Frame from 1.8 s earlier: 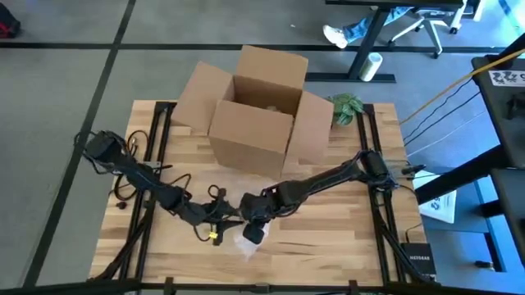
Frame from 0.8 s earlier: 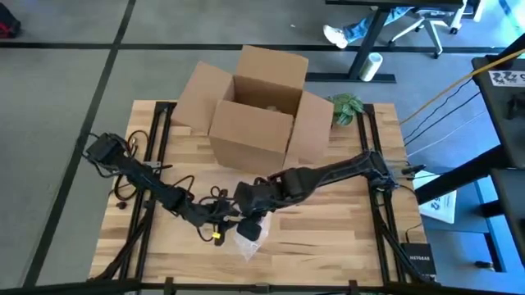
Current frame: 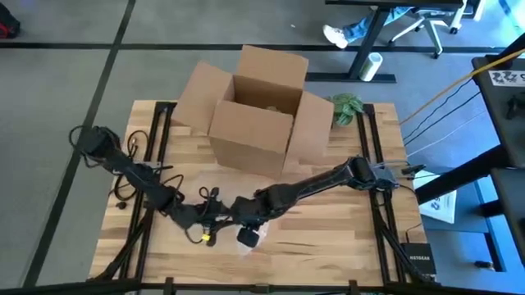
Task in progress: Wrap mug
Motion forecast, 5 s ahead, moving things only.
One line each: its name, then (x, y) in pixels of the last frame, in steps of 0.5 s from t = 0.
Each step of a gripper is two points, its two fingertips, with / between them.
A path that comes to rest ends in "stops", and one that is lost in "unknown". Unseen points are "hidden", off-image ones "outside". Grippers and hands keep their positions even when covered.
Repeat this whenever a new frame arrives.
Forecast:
bubble wrap sheet: (233, 211) (231, 211) (233, 215) (232, 219) (231, 223) (231, 228) (230, 234) (230, 239) (233, 240) (237, 238) (236, 229)
left gripper: (239, 213)/(236, 223) (218, 217)/(217, 225) (213, 208)/(214, 216) (221, 208)/(221, 216) (229, 209)/(227, 217) (231, 214)/(229, 221) (233, 219)/(232, 225) (235, 224)/(234, 229) (228, 226)/(227, 229) (212, 227)/(211, 231) (200, 222)/(200, 226)
right gripper: (244, 221)/(243, 215) (244, 220)/(244, 214) (246, 223)/(245, 217) (245, 228)/(244, 222) (244, 232)/(243, 226) (240, 231)/(239, 226) (236, 231)/(236, 225) (232, 230)/(232, 225) (236, 235)/(236, 229) (239, 234)/(239, 228) (241, 224)/(242, 218)

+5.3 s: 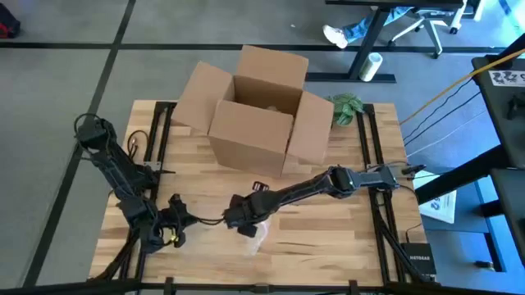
left gripper: (199, 218)/(198, 221) (192, 232)/(191, 235) (191, 236)/(190, 242) (190, 239)/(189, 246) (201, 232)/(200, 240) (216, 223)/(214, 231) (230, 214)/(228, 222) (235, 212)/(234, 219) (236, 212)/(235, 217) (231, 213)/(230, 217) (220, 213)/(220, 217)

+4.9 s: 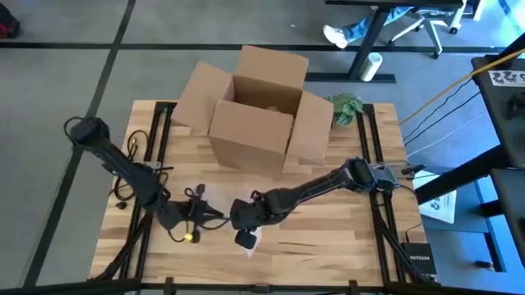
bubble wrap sheet: (234, 217) (235, 220) (237, 221) (238, 222) (239, 224) (239, 224) (239, 224) (238, 224) (239, 224) (241, 226) (243, 228)
left gripper: (224, 214)/(223, 217) (206, 211)/(206, 215) (219, 211)/(218, 213) (231, 214)/(230, 217) (239, 216)/(238, 219) (238, 219)/(237, 223) (224, 226)/(223, 230) (210, 221)/(209, 225) (215, 217)/(214, 223) (224, 217)/(222, 226) (227, 218)/(225, 226)

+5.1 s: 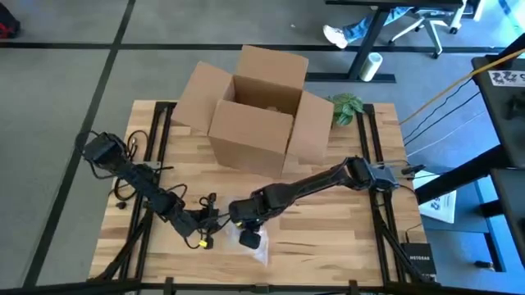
left gripper: (227, 218)/(225, 226) (227, 218)/(225, 226) (226, 219)/(225, 225) (227, 219)/(225, 226) (228, 222)/(226, 228) (232, 227)/(230, 232) (233, 225)/(231, 230) (235, 223)/(233, 229) (237, 221)/(235, 226) (227, 238)/(226, 242) (230, 229)/(228, 233)
right gripper: (248, 227)/(248, 215) (236, 222)/(239, 208) (228, 219)/(233, 204) (233, 227)/(235, 213) (234, 232)/(236, 219) (229, 230)/(231, 220) (233, 228)/(234, 220) (231, 228)/(232, 221) (238, 229)/(240, 223) (241, 225)/(243, 220) (242, 229)/(243, 223)

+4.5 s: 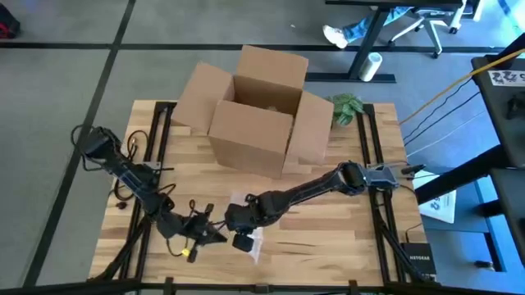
bubble wrap sheet: (245, 227) (245, 229) (245, 231) (245, 233) (246, 235) (248, 236) (249, 237) (253, 236) (257, 235) stops
left gripper: (227, 238)/(226, 242) (230, 229)/(228, 233) (232, 219)/(231, 223) (233, 218)/(232, 223) (233, 221)/(231, 226) (234, 223)/(232, 228) (234, 223)/(232, 228) (229, 222)/(227, 228) (225, 222)/(222, 228) (236, 225)/(235, 231) (240, 228)/(238, 233)
right gripper: (241, 225)/(243, 220) (242, 229)/(243, 223) (243, 233)/(244, 227) (244, 234)/(244, 227) (245, 233)/(245, 225) (242, 231)/(242, 219) (240, 234)/(240, 223) (245, 234)/(244, 225) stops

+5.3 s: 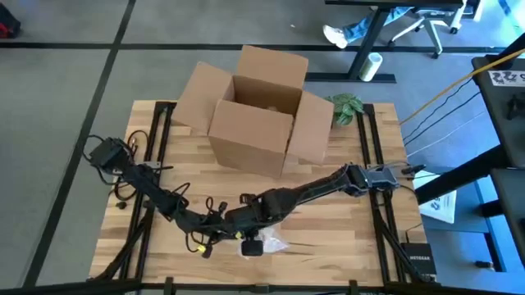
bubble wrap sheet: (258, 235) (258, 235) (258, 234) (258, 234) (255, 234) (250, 230) (249, 229) (248, 229) (246, 229) stops
left gripper: (242, 229)/(240, 234) (242, 228)/(240, 234) (241, 228)/(240, 234) (239, 233)/(237, 238) (236, 240)/(235, 245) (238, 241)/(236, 246) (239, 240)/(237, 245) (233, 237)/(232, 242) (223, 232)/(221, 236) (212, 228)/(211, 231) (206, 225)/(205, 228)
right gripper: (244, 234)/(243, 221) (242, 236)/(241, 224) (243, 237)/(242, 227) (244, 237)/(244, 229) (241, 236)/(242, 229) (233, 233)/(235, 227) (234, 233)/(236, 226) (235, 232)/(238, 226) stops

